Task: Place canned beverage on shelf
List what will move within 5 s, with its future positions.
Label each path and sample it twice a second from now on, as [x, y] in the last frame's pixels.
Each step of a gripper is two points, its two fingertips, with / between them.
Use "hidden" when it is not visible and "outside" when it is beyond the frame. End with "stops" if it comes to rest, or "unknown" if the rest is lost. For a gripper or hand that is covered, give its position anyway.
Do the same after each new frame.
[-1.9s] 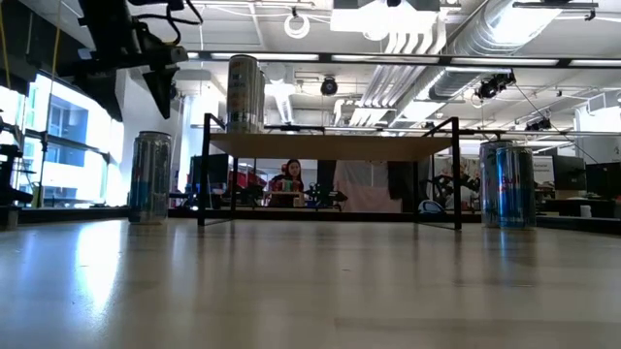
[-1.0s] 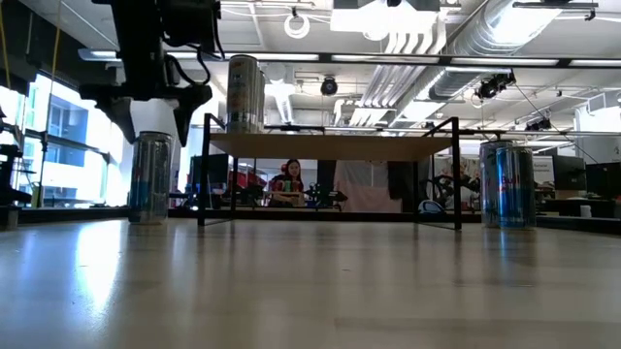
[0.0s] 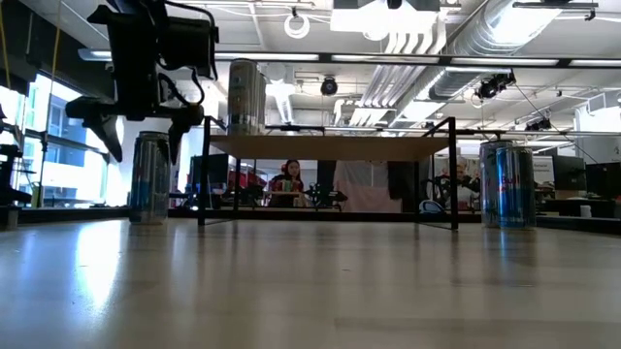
blue and silver Red Bull can: [148, 180] [146, 180] [151, 165] [199, 130] [246, 95] [293, 60] [297, 94] [298, 96] [300, 98] stops
robot's left gripper: [124, 159]/[171, 162] [131, 161]/[165, 162] [139, 146]/[162, 145] [164, 64]/[180, 49] [259, 3]/outside [282, 49]/[298, 42] [286, 81]/[304, 77] [287, 81]/[304, 77] [289, 88]/[307, 84] [287, 92]/[310, 86] [290, 77]/[315, 69]

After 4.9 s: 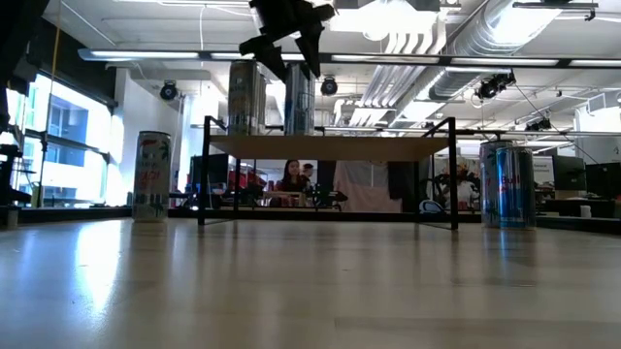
robot's left gripper: [289, 84]/[314, 77] [277, 56]/[300, 46] outside outside outside outside stops
robot's right gripper: outside outside outside outside/[319, 10] [299, 51]/[334, 62] [287, 83]/[326, 88] [289, 89]/[327, 95] [287, 91]/[324, 98] [292, 95]/[323, 102] [286, 97]/[308, 102] [296, 95]/[314, 101]

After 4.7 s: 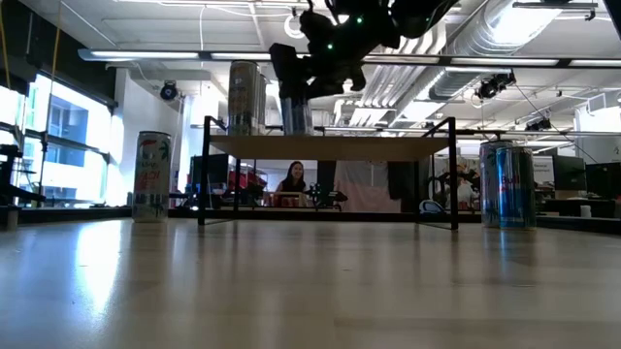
blue and silver Red Bull can: [295, 99] [307, 97] [319, 96] [328, 95] stops
robot's right gripper: [283, 96]/[301, 99] [318, 85]/[331, 95] [325, 66]/[329, 77] [321, 90]/[324, 98] [322, 95]/[329, 102] [321, 92]/[327, 101] [319, 89]/[328, 102] [336, 93]/[343, 105] [362, 73]/[376, 105] [355, 38]/[371, 75] [356, 30]/[377, 63]

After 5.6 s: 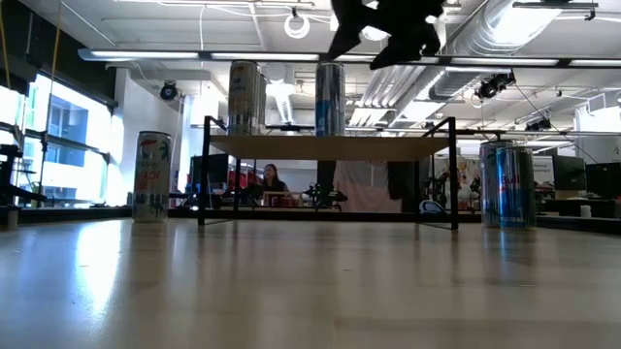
blue and silver Red Bull can: [330, 100] [330, 100] [330, 100] [330, 100] [330, 100] [330, 100] [329, 100] [328, 100] [330, 100] [328, 99] [316, 98]
robot's right gripper: [330, 58]/[368, 68] [296, 59]/[340, 65] [296, 69]/[341, 77] [311, 84]/[357, 96] [305, 105]/[350, 110] [298, 114]/[341, 119] [299, 87]/[339, 98] [308, 94]/[347, 102] [311, 100]/[348, 107] [323, 103]/[342, 107] [307, 100]/[325, 104]

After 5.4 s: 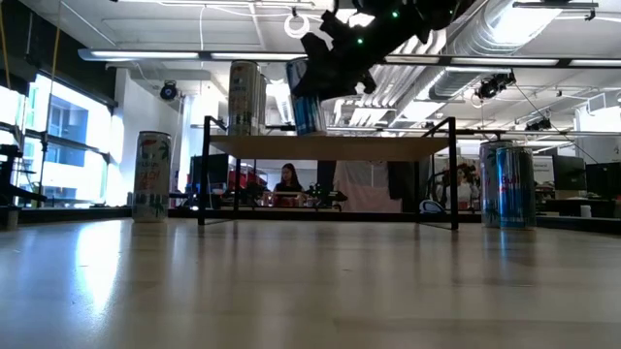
blue and silver Red Bull can: [307, 97] [315, 97] [324, 96] [328, 97] stops
robot's right gripper: [298, 95]/[311, 101] [320, 89]/[328, 98] [323, 92]/[328, 100] [322, 93]/[330, 102] [347, 85]/[353, 98] [366, 75]/[379, 92] [314, 65]/[345, 68] [278, 68]/[312, 78] [274, 69]/[307, 80] [277, 69]/[312, 79] [265, 73]/[306, 91]

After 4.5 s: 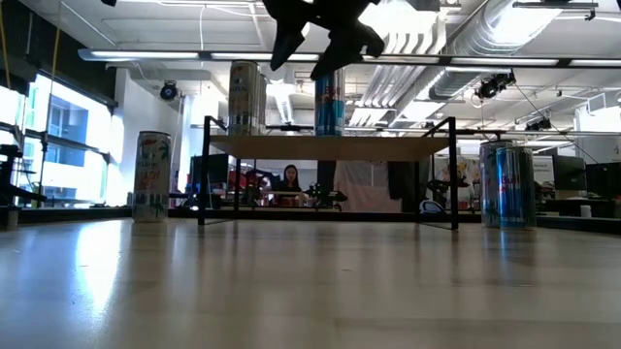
robot's right gripper: [277, 69]/[312, 79] [265, 73]/[306, 91] [252, 65]/[291, 92] [318, 90]/[358, 98] [309, 68]/[348, 82] [300, 72]/[343, 72] [309, 80]/[350, 79] [307, 94]/[347, 94] [316, 94]/[343, 94] [319, 103]/[340, 101] [319, 91]/[334, 99]

